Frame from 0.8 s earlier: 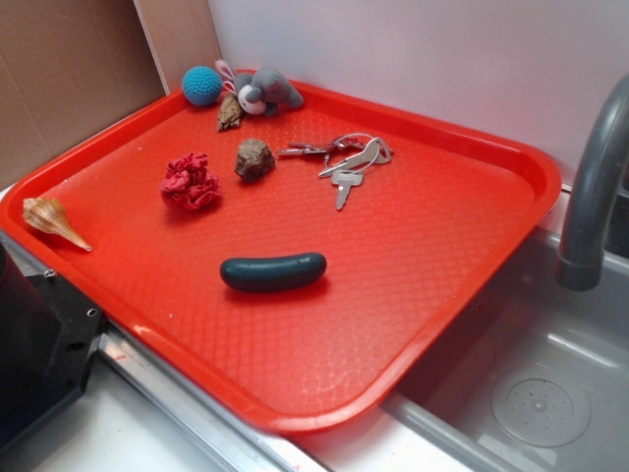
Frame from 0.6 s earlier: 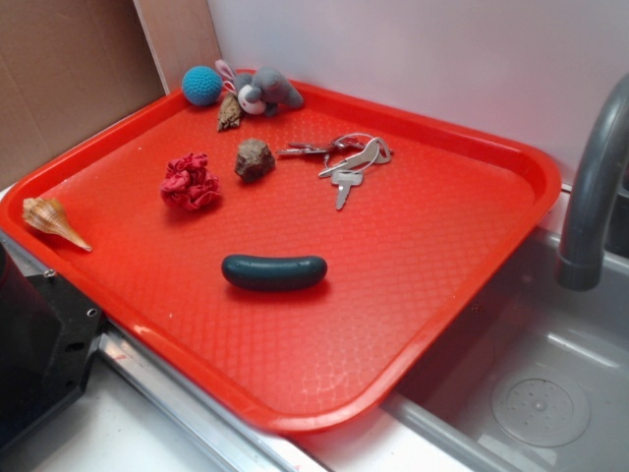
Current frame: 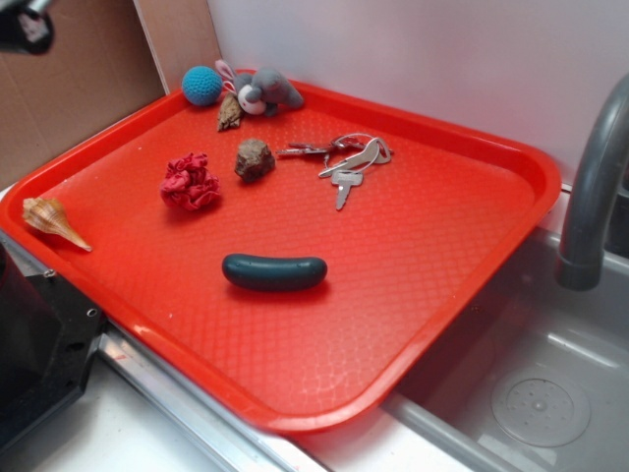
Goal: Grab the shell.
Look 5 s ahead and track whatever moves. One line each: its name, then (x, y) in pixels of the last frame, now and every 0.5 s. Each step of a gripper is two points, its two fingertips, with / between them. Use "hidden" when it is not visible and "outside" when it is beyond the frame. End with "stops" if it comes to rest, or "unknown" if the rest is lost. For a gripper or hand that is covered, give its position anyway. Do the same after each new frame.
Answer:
tan spiral seashell: (51, 219) (51, 219) (51, 219) (51, 219) (51, 219) (51, 219) (58, 221) (67, 223) (76, 225) (82, 227) (83, 231)
robot's right gripper: outside/(31, 52) outside/(79, 137) (45, 184)/(120, 179) (45, 177)/(121, 173) outside/(65, 181) outside/(67, 181) (51, 210)/(121, 202) (46, 212)/(118, 202) (42, 204)/(110, 187) (53, 232)/(120, 223) (74, 240)/(122, 233)

